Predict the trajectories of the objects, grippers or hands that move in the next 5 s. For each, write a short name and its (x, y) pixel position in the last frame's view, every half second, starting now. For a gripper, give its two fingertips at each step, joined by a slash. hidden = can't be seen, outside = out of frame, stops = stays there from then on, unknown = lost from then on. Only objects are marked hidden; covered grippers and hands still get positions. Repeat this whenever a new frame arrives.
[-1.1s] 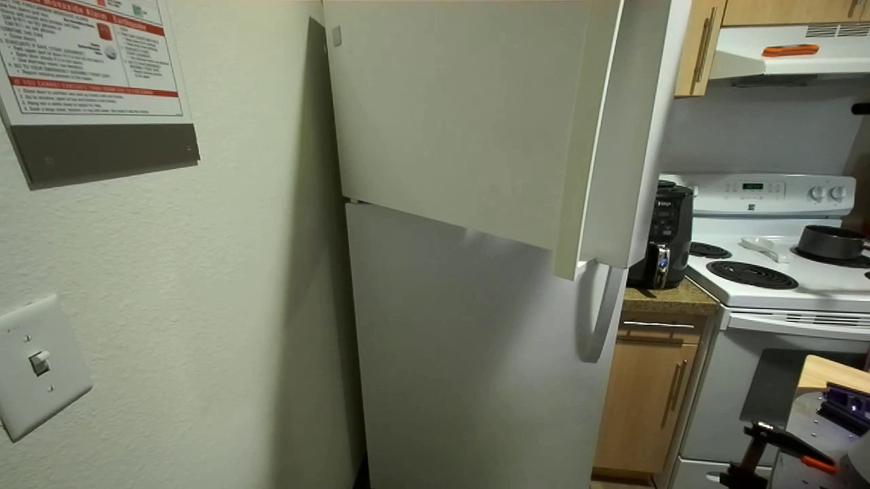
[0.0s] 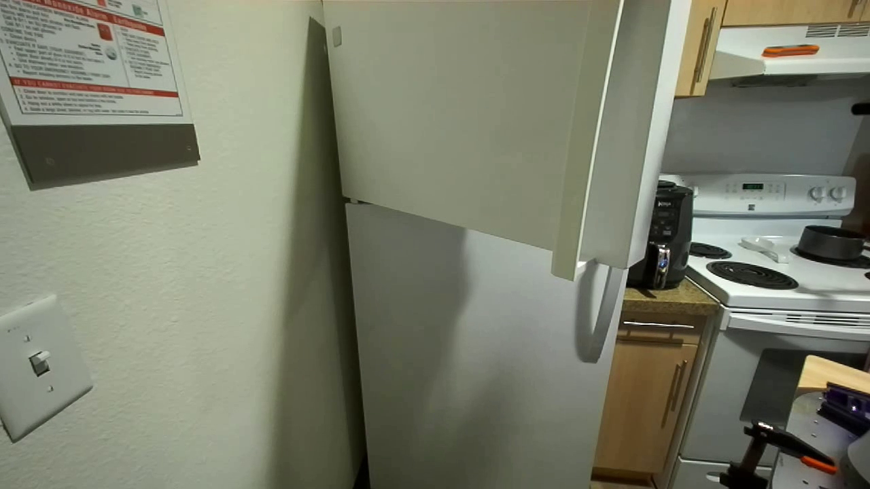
gripper: outside outside outside outside outside outside outside outside outside (644, 10)/outside (646, 17)/outside

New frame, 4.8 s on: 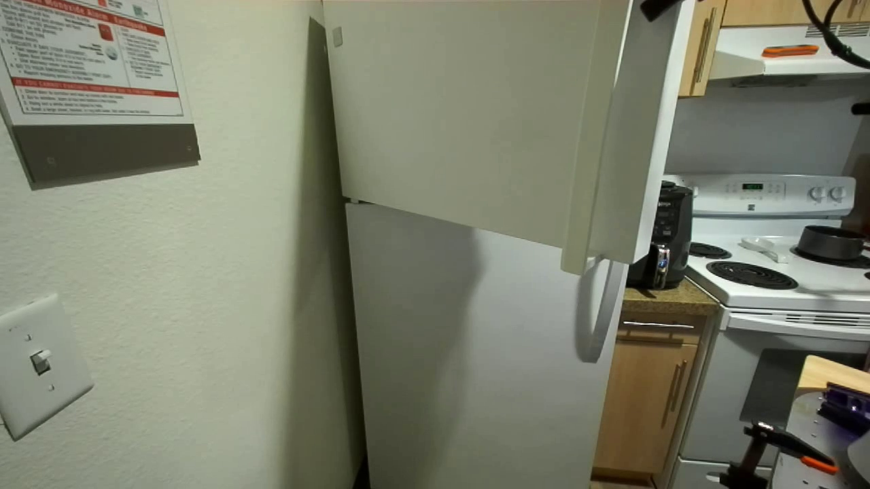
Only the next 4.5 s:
gripper: (644, 13)/outside (656, 25)/outside (676, 31)/(637, 15) outside outside outside (761, 9)/outside (742, 61)/(704, 53) (730, 78)/(694, 73) (730, 78)/(694, 72)

